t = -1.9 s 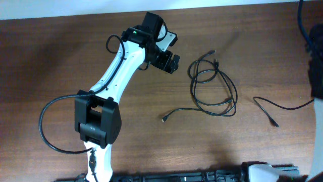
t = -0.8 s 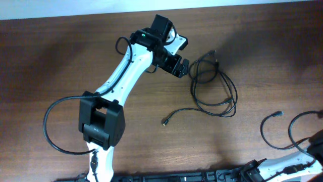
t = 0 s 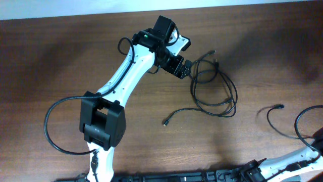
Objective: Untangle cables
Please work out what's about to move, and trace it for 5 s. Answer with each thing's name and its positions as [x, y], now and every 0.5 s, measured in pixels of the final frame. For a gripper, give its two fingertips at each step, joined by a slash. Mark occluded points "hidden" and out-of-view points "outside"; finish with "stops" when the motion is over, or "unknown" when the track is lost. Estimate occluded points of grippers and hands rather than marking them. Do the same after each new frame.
black cable 1: [287, 129] [284, 129] [282, 128] [280, 127] [279, 126] [298, 94] hidden [318, 105] [318, 109] hidden hidden
robot's left gripper: [171, 64]/[190, 73] [172, 63]/[190, 72] [171, 62]/[190, 72] [171, 62]/[190, 72] [171, 62]/[190, 72] [171, 62]/[190, 72] [171, 62]/[190, 72] [171, 62]/[190, 72] [156, 48]/[178, 59] [118, 43]/[143, 50] [112, 45]/[137, 51]
robot's right gripper: outside [299, 70]/[319, 85] [264, 97]/[286, 108] [243, 115]/[265, 122] [256, 118]/[256, 118] [293, 77]/[293, 77] outside outside [288, 69]/[305, 80] [227, 71]/[245, 67] [219, 75]/[238, 69]

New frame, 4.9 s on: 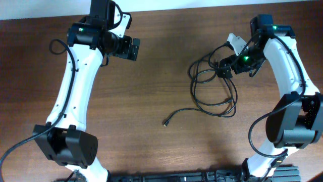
black cable 2: [210, 98] [210, 98] [210, 98] [201, 102] [200, 89] [197, 78] [195, 48] [195, 36] [196, 45] [197, 53] [197, 57]
black cable 3: [209, 85] [209, 85] [209, 85] [206, 87] [205, 79] [197, 68] [188, 62] [185, 61] stops
robot's right gripper: [219, 75]/[238, 68] [216, 85]/[233, 80] [211, 94]/[228, 89] [215, 94]/[215, 94] [212, 62]/[212, 62] [202, 52]/[202, 52] [199, 6]/[199, 6] outside [212, 11]/[227, 8] [205, 32]/[219, 35] [208, 45]/[221, 50]

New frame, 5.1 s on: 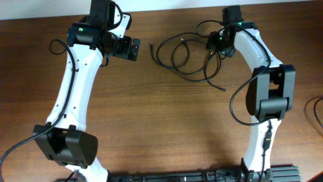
black cable 2: [197, 57] [197, 57] [196, 56] [200, 52] [212, 41] [217, 41] [212, 55] [205, 54] [197, 34] [199, 25] [208, 25]
black cable 3: [185, 63] [185, 63] [185, 63] [186, 62] [189, 61] [189, 63] [185, 69] [179, 76] [174, 74] [173, 72] [176, 70]
robot's left gripper: [112, 45]/[137, 51] [112, 45]/[137, 51] [112, 45]/[137, 51] [112, 45]/[137, 51] [112, 45]/[137, 51] [112, 45]/[137, 51] [112, 45]/[137, 51] [112, 45]/[137, 51] [129, 44]/[151, 50] [156, 51]/[169, 56] [179, 41]/[183, 60]
robot's right gripper: [208, 46]/[221, 51] [208, 41]/[218, 46] [212, 47]/[212, 47] [214, 12]/[214, 12] outside [239, 22]/[239, 22] [215, 38]/[215, 38] [210, 25]/[210, 25] outside outside outside

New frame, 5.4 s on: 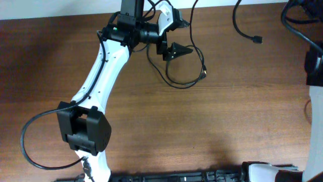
black cable 2: [215, 25] [215, 22] [213, 17] [216, 20] [225, 39] [227, 48] [228, 51] [225, 55] [222, 58] [220, 59] [227, 58]
black cable 3: [178, 69] [177, 71] [167, 67] [153, 63] [154, 69] [160, 75] stops
robot's left gripper: [189, 26]/[193, 50] [193, 27]/[194, 29] [161, 38]/[161, 38] [129, 3]/[129, 3] [167, 37]/[167, 37] [170, 43]/[170, 43] [171, 46]/[171, 46] [191, 28]/[191, 28] [213, 33]/[213, 33] [213, 33]/[213, 33] [216, 33]/[216, 33]
robot's right gripper: outside outside outside outside outside [237, 11]/[237, 11] [237, 18]/[237, 18] [234, 36]/[234, 36] [212, 43]/[212, 43] [212, 42]/[212, 42] [222, 38]/[222, 38]

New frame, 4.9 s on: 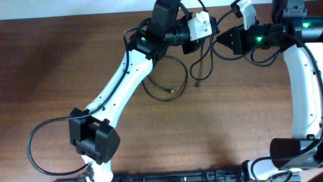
black cable 2: [222, 57] [244, 62] [263, 63] [278, 44] hidden [314, 55] [299, 67] [289, 72] stops
robot's left gripper: [215, 32]/[215, 34] [223, 31]/[224, 34] [232, 29]/[238, 57] [216, 39]/[223, 64] [209, 47]/[217, 71] [208, 49]/[216, 72] [207, 50]/[216, 72] [170, 40]/[185, 59] [127, 38]/[147, 50] [121, 40]/[141, 50] [121, 40]/[141, 50]
robot's right gripper: [218, 39]/[218, 39] [259, 34]/[259, 34] [274, 36]/[274, 36] outside outside outside [304, 40]/[321, 49] [246, 44]/[262, 49] [198, 56]/[216, 61] [176, 77]/[194, 83] [170, 87]/[184, 92]

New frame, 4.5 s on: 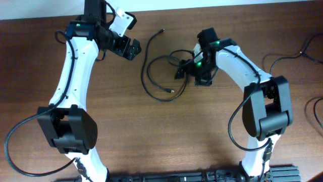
black cable 2: [290, 70] [290, 70] [290, 70] [290, 70] [290, 70] [288, 72] [288, 73] [288, 73] [288, 73] [286, 75] [285, 76]
black cable 3: [162, 76] [162, 76] [162, 74] [162, 72] [162, 69] [213, 40] [255, 27] [270, 28] [264, 37] [268, 39] [272, 40]
robot's right gripper: [175, 78]/[193, 84] [170, 86]/[183, 92] [171, 82]/[182, 88] [176, 82]/[177, 83] [179, 79]/[180, 79] [237, 18]/[237, 18] outside [291, 2]/[291, 2] [279, 21]/[279, 21] [279, 22]/[301, 33] [295, 2]/[322, 15]

